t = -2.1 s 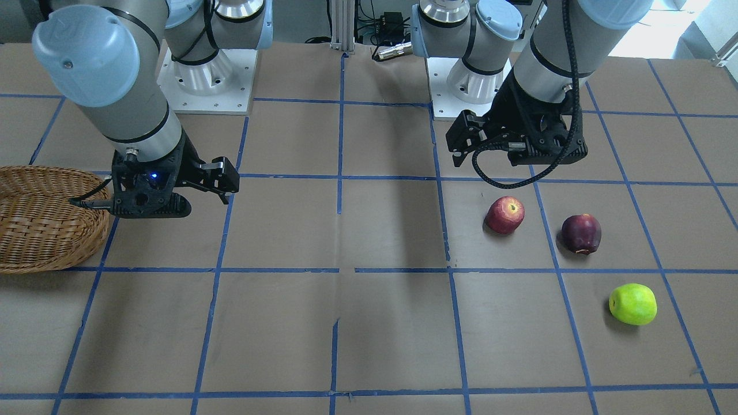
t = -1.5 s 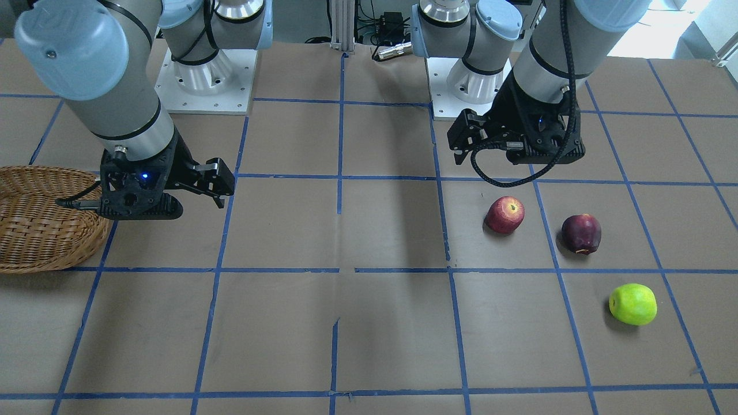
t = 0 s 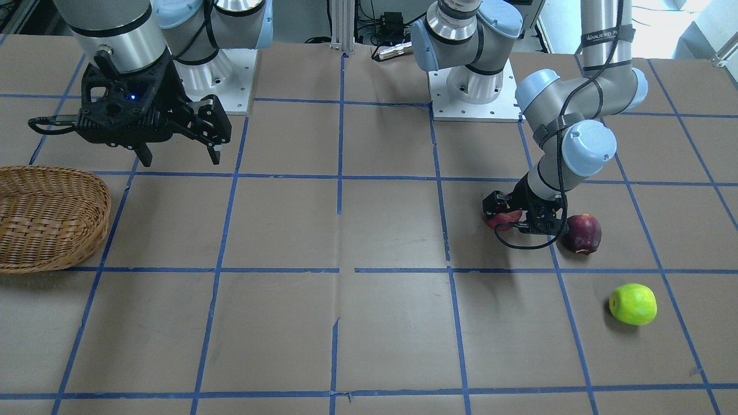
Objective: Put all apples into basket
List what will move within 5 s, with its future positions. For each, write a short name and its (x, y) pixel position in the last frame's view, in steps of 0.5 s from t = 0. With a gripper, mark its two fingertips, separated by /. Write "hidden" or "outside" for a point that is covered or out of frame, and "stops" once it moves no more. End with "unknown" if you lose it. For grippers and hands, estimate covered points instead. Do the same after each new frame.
red apple: (505, 214) (485, 216) (464, 218) (420, 224) (340, 239) (340, 239) (340, 239) (340, 239) (340, 239) hidden hidden
dark purple apple: (580, 234) (580, 234) (580, 234) (580, 234) (580, 234) (580, 234) (580, 234) (580, 234) (580, 234) (574, 230) (567, 225)
robot's left gripper: (525, 218)/(488, 216) (522, 218)/(488, 216) (491, 222)/(462, 222) (382, 228)/(351, 227) (358, 242)/(325, 242) (385, 258)/(342, 258) (513, 241)/(467, 237) (619, 227)/(578, 220) (611, 246)/(575, 238) (589, 240)/(561, 233) (575, 233)/(549, 226)
robot's right gripper: (216, 163)/(155, 166) (216, 160)/(154, 163) (217, 161)/(155, 164) (218, 162)/(156, 165) (211, 161)/(149, 163) (230, 181)/(173, 180) (310, 203)/(261, 199) (355, 222)/(311, 220) (362, 237)/(322, 237) (359, 246)/(326, 247) (314, 250)/(278, 251)

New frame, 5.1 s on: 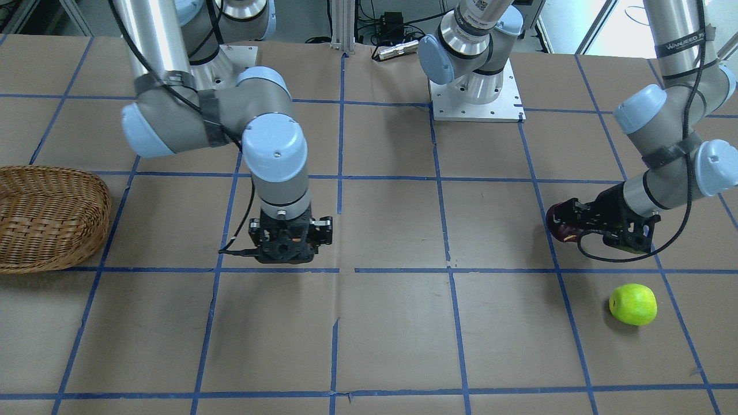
red apple: hidden hidden (8, 218) hidden (2, 246) stops
dark purple apple: (565, 224) (454, 240) (348, 255) (344, 262) (344, 263) (344, 263) (344, 263) (344, 263) hidden hidden hidden
green apple: (633, 304) (633, 304) (633, 304) (633, 304) (633, 304) (633, 304) (633, 304) (634, 305) (636, 308) (637, 311) (584, 297)
robot's left gripper: (550, 230)/(524, 224) (435, 237)/(405, 233) (365, 259)/(334, 259) (367, 259)/(329, 257) (442, 266)/(403, 264) (567, 264)/(526, 254) (647, 284)/(600, 269) (657, 303)/(611, 288) (654, 313)/(610, 299) (668, 317)/(622, 302) (655, 312)/(615, 298)
robot's right gripper: (281, 250)/(243, 251) (138, 241)/(97, 240) (30, 224)/outside outside outside (36, 233)/outside (194, 250)/(141, 259) (331, 256)/(284, 264) (359, 261)/(317, 270) (367, 263)/(327, 274) (363, 265)/(325, 275)

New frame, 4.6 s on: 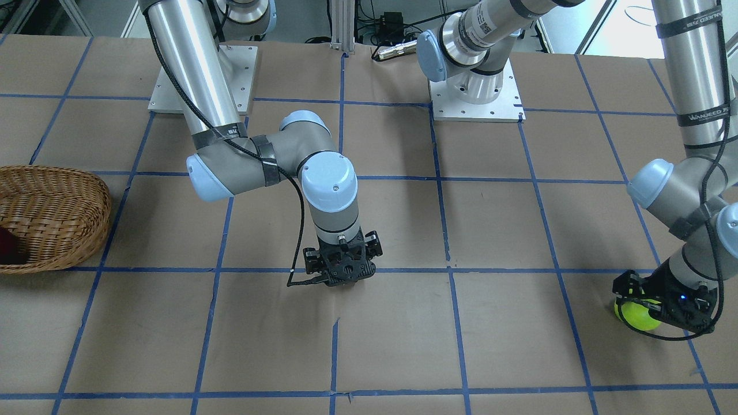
dark purple apple: hidden hidden hidden (153, 276) (67, 260) (6, 248) (11, 244) stops
green apple: (638, 311) (573, 294) (508, 277) (444, 267) (381, 264) (330, 262) (309, 265) (295, 267) stops
robot's left gripper: (667, 316)/(621, 302) (652, 309)/(617, 297) (567, 285)/(531, 272) (428, 266)/(395, 256) (356, 264)/(324, 255) (361, 269)/(318, 260) (413, 272)/(368, 264) (482, 229)/(431, 224) (510, 165)/(459, 164) (518, 137)/(467, 139) (530, 126)/(476, 129)
robot's right gripper: (367, 263)/(327, 274) (360, 266)/(324, 276) (296, 279)/(257, 285) (140, 283)/(97, 288) (37, 261)/outside (32, 239)/outside (30, 233)/outside (29, 219)/outside (92, 221)/(39, 232) (222, 237)/(172, 239) (299, 271)/(254, 267)

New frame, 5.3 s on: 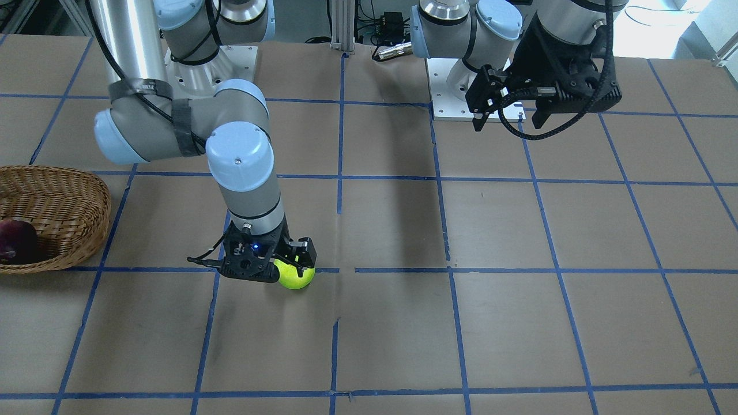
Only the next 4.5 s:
green apple: (295, 267) (296, 272) (231, 271) (156, 270) (95, 261) (56, 238) stops
robot's left gripper: (549, 133)/(494, 137) (553, 154)/(498, 157) (552, 154)/(497, 156) (550, 155)/(495, 156) (552, 154)/(496, 155) (552, 154)/(496, 155) (549, 145)/(493, 145) (538, 133)/(484, 133) (538, 126)/(485, 126) (558, 152)/(505, 154)
robot's right gripper: (310, 277)/(268, 273) (319, 276)/(278, 273) (313, 276)/(275, 274) (216, 278)/(172, 279) (88, 253)/(40, 261) (80, 237)/(32, 246) (69, 218)/(18, 228) (72, 179)/(14, 187) (191, 164)/(132, 162) (220, 164)/(160, 159)

